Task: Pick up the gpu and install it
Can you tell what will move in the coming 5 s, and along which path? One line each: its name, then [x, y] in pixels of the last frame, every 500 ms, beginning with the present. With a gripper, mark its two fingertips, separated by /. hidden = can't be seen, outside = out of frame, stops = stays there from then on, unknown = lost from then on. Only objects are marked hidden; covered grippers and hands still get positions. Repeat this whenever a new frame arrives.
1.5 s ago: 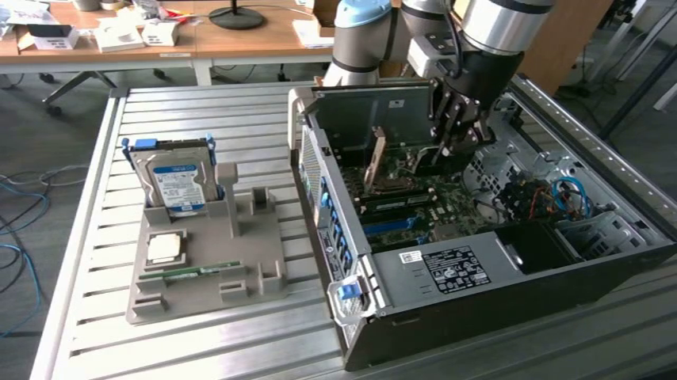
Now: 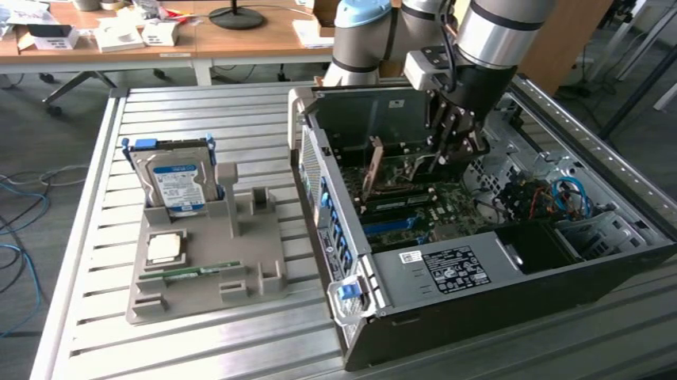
graphics card: [413, 172] [411, 174] [411, 176] [410, 177] [409, 179] [408, 180] [407, 182] [406, 183] stops
gripper: [431, 159]/[436, 167] [430, 161]/[435, 169] [430, 163]/[434, 171] [429, 165]/[433, 173] [429, 165]/[433, 173] [426, 165]/[430, 173] [424, 167]/[429, 175] [423, 169]/[428, 177] stops

